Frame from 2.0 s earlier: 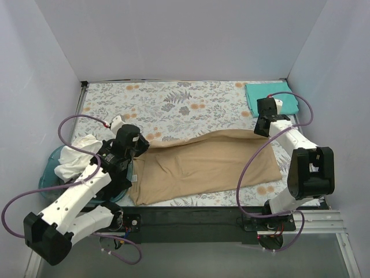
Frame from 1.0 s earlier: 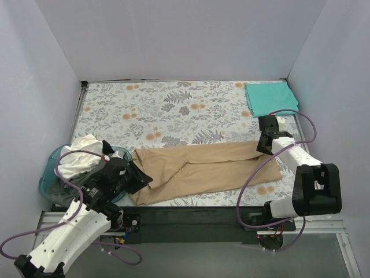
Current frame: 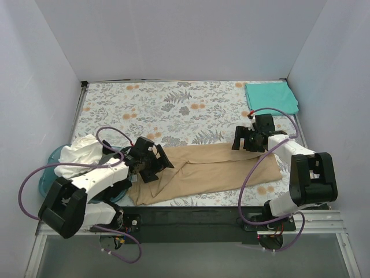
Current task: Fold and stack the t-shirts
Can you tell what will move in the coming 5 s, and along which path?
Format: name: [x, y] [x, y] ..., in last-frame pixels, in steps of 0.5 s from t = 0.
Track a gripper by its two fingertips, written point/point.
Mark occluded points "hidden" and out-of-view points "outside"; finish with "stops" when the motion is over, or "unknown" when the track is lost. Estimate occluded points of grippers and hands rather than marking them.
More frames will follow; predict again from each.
tan t-shirt: [203, 171] [203, 171] [203, 171] [203, 171] [203, 171] [206, 166] [205, 148] [198, 146] stops
robot's left gripper: [158, 178]/[173, 167] [159, 168]/[175, 158] [169, 166]/[180, 160] [181, 179]/[191, 177] [170, 178]/[189, 175] [163, 159]/[180, 149] [192, 105]/[205, 96] [198, 102]/[209, 93] [193, 101]/[209, 93] [172, 195]/[192, 194] [176, 202]/[184, 202]
robot's right gripper: [233, 148]/[249, 149] [235, 148]/[253, 150] [236, 148]/[253, 150] [236, 148]/[253, 150] [236, 149]/[254, 151] [236, 153]/[253, 156] [204, 186]/[219, 182] [200, 203]/[215, 195] [205, 188]/[222, 181] [212, 197]/[228, 191] [216, 201]/[228, 197]

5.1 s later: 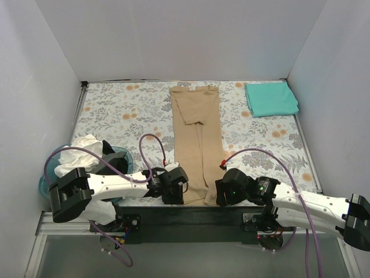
tan t-shirt: [198, 146] [198, 147] [197, 148] [196, 136] [197, 129] [197, 127] [197, 127] [197, 127] [197, 128] [197, 137] [194, 155]
robot's left gripper: [177, 202]/[183, 202] [178, 204]/[179, 204] [180, 203]/[181, 203] [181, 161]/[182, 161] [181, 137]/[182, 136] [177, 133]/[178, 133] [166, 137]/[182, 128] [169, 163]/[179, 157] [175, 163]/[176, 163] [174, 179]/[175, 179] [176, 192]/[177, 192]
robot's right gripper: [217, 202]/[228, 198] [223, 204]/[223, 204] [221, 202]/[221, 202] [215, 161]/[215, 161] [213, 134]/[213, 134] [213, 130]/[215, 130] [211, 132]/[224, 130] [217, 160]/[228, 160] [220, 161]/[223, 161] [224, 176]/[224, 176] [221, 194]/[221, 194]

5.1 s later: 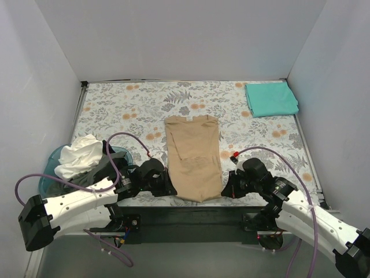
tan t-shirt: [194, 158] [193, 149] [194, 141] [195, 137] [194, 136] [193, 135] [193, 134] [193, 134] [202, 127] [225, 113] [252, 98]
robot's left gripper: [176, 192]/[177, 192] [173, 167]/[174, 167] [165, 139]/[167, 138] [167, 118]/[168, 118] [163, 113]/[164, 113] [154, 119]/[170, 110] [147, 141]/[163, 129] [145, 155]/[160, 143] [143, 153]/[158, 141] [139, 153]/[153, 141] [138, 154]/[152, 142]
robot's right gripper: [222, 193]/[222, 193] [222, 169]/[222, 169] [223, 142]/[223, 142] [223, 120]/[223, 120] [216, 111]/[216, 111] [209, 111]/[224, 109] [210, 128]/[225, 126] [207, 131]/[217, 129] [216, 122]/[216, 122] [245, 92]/[245, 92] [265, 81]/[265, 81]

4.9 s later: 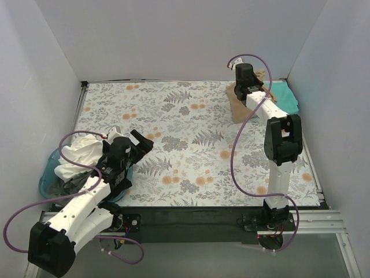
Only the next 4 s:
tan t-shirt: [250, 98] [257, 96] [267, 91] [268, 90] [271, 95] [273, 98] stops
robot's left gripper: [138, 153]/[152, 141] [137, 153]/[150, 140] [135, 153]/[149, 140] [135, 153]/[149, 141] [135, 155]/[149, 142] [134, 152]/[149, 139] [137, 145]/[153, 133] [138, 147]/[152, 134] [137, 153]/[151, 141]
robot's right gripper: [261, 83]/[261, 83] [267, 79]/[267, 79] [276, 70]/[276, 70] [278, 72]/[278, 72] [282, 79]/[282, 79] [278, 86]/[296, 83] [251, 106]/[271, 107] [241, 148]/[259, 150] [241, 148]/[258, 150]

